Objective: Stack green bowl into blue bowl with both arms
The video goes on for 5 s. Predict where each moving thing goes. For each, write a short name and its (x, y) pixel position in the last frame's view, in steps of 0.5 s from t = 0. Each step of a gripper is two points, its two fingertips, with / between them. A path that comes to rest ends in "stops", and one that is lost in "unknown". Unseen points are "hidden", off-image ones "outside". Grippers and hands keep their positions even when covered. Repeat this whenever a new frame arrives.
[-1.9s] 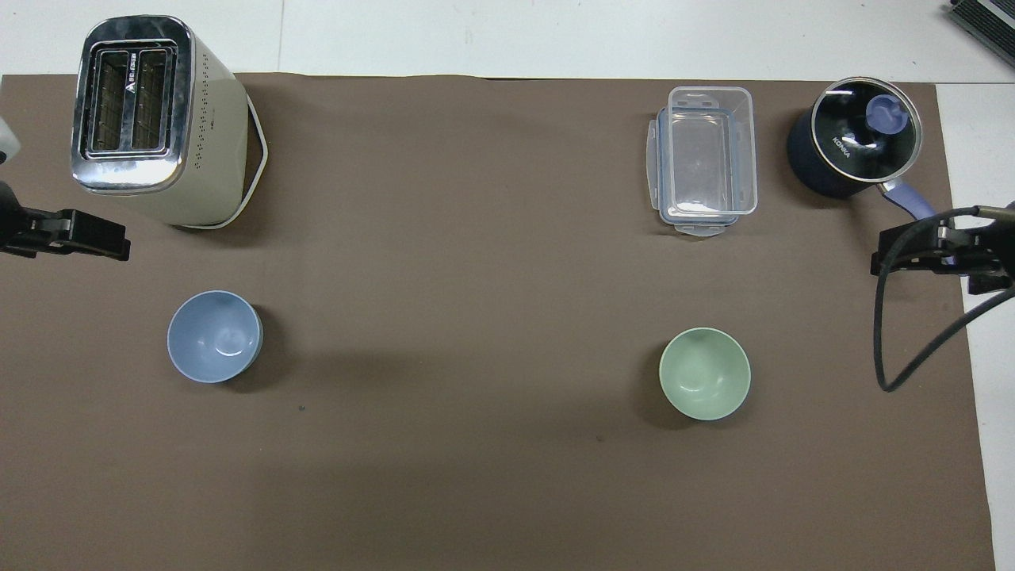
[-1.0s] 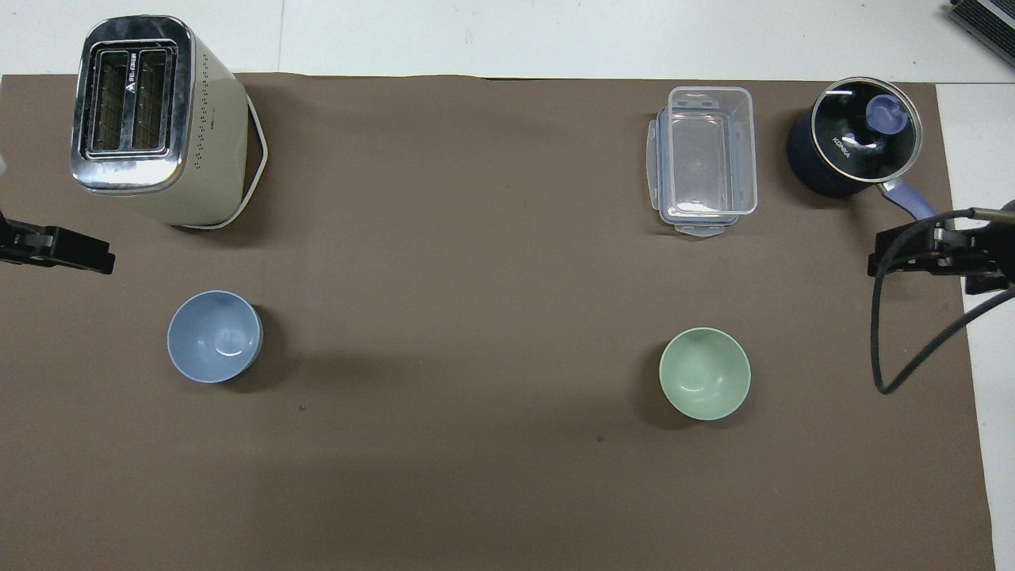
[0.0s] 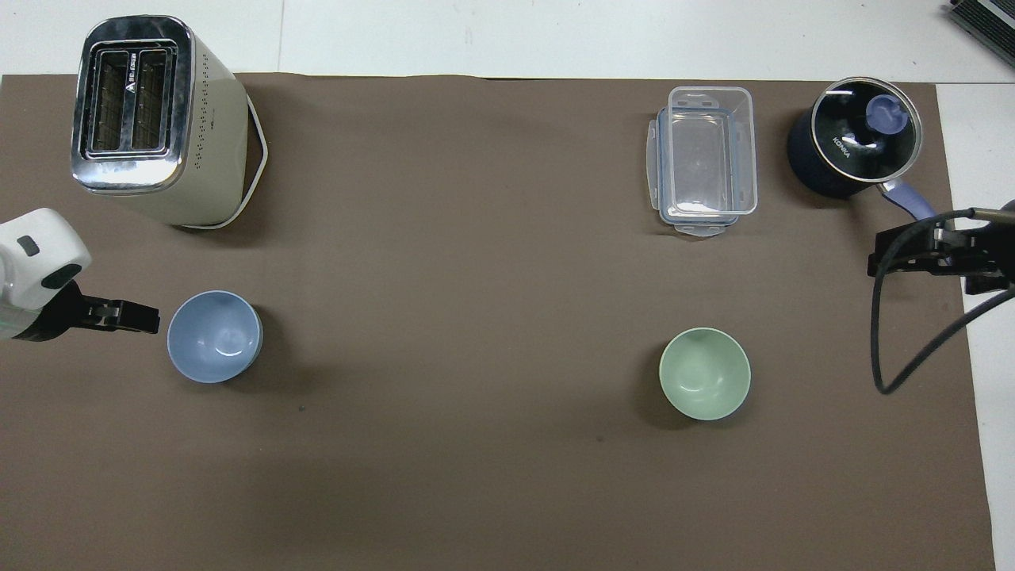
blue bowl: (214, 336) (214, 336) (214, 336) (216, 360) (217, 359) (190, 343) (166, 329) (220, 329) (355, 351) (435, 389) (467, 403)
robot's left gripper: (149, 323)/(78, 318) (184, 343)/(119, 339) (205, 358)/(145, 354) (206, 364)/(180, 363) (191, 360)/(182, 360) (153, 346)/(149, 346) (120, 330)/(115, 330) (177, 332)/(172, 332) (312, 352)/(308, 352) (405, 393)/(401, 394) (440, 414)/(427, 415)

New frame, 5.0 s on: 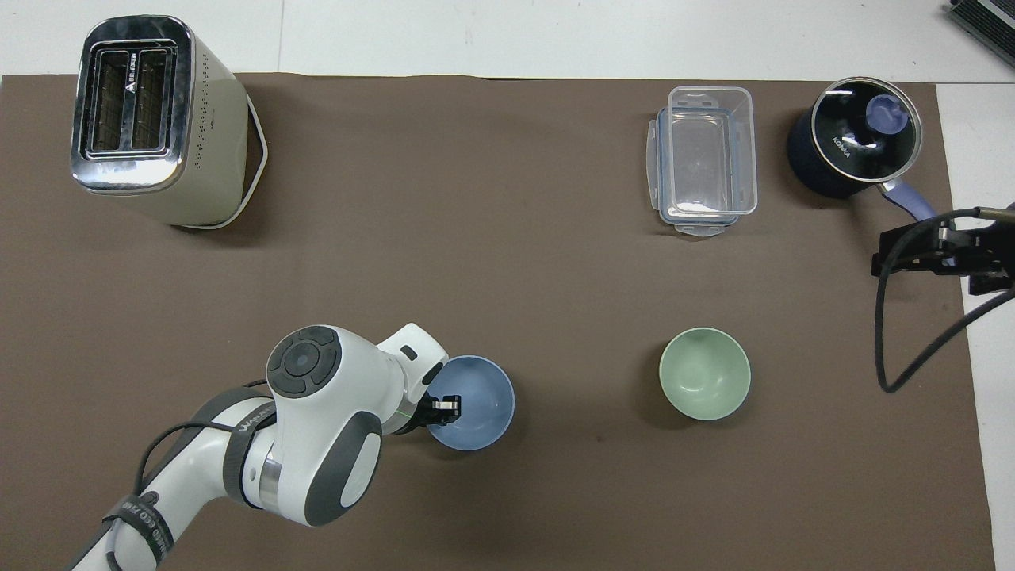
green bowl: (704, 373) (704, 373) (704, 373) (704, 373) (704, 373) (704, 373) (704, 373) (702, 373) (677, 374) (587, 389) (509, 409)
robot's left gripper: (442, 415)/(427, 416) (438, 382)/(379, 390) (343, 307)/(277, 314) (198, 259)/(122, 261) (136, 263)/(49, 259) (126, 273)/(38, 269) stops
robot's right gripper: (972, 282)/(879, 265) (972, 282)/(879, 265) (960, 290)/(869, 278) (891, 315)/(816, 309) (808, 337)/(747, 336) (784, 353)/(728, 359) (771, 358)/(722, 366) (747, 361)/(728, 365) (720, 364)/(718, 365) (628, 384)/(626, 385) (554, 405)/(552, 405)

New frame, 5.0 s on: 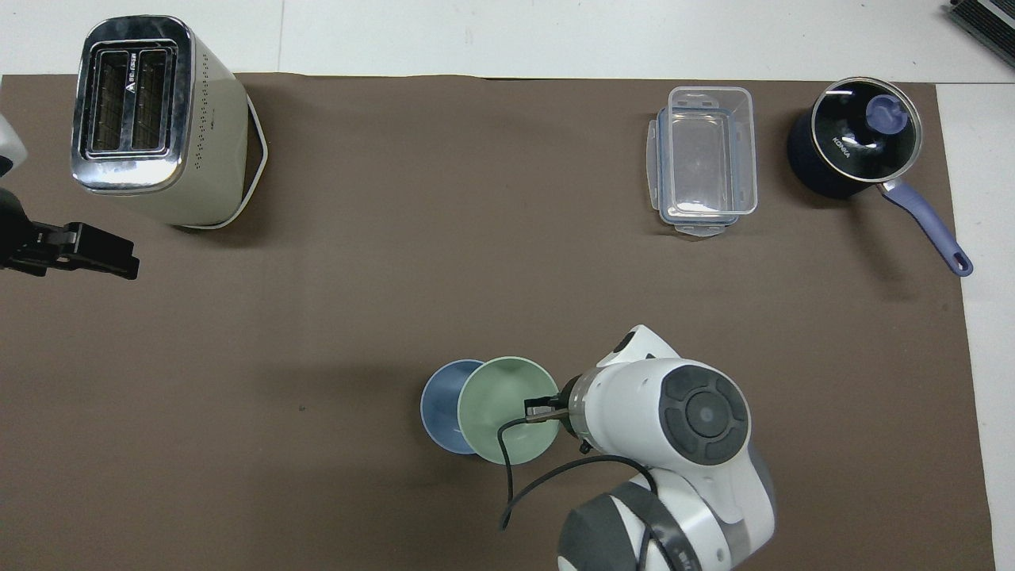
green bowl: (511, 409) (484, 411) (473, 411) stops
robot's right gripper: (558, 404)/(556, 404) (532, 404)/(529, 404) (519, 409)/(517, 410) (516, 403)/(514, 404) (517, 403)/(513, 403) (519, 401)/(502, 402) (517, 390)/(496, 390) (620, 343)/(565, 336) (772, 296)/(705, 280) (927, 267)/(842, 248) (999, 255)/(901, 235)

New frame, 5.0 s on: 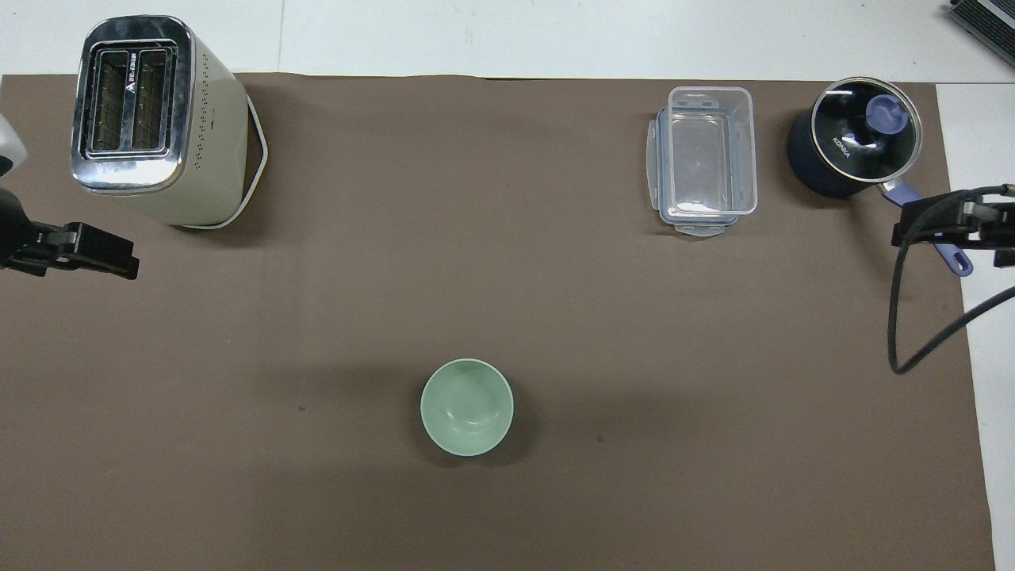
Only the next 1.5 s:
robot's right gripper: (998, 253)/(900, 234) (991, 255)/(894, 239) (977, 269)/(880, 255) (974, 272)/(877, 259)

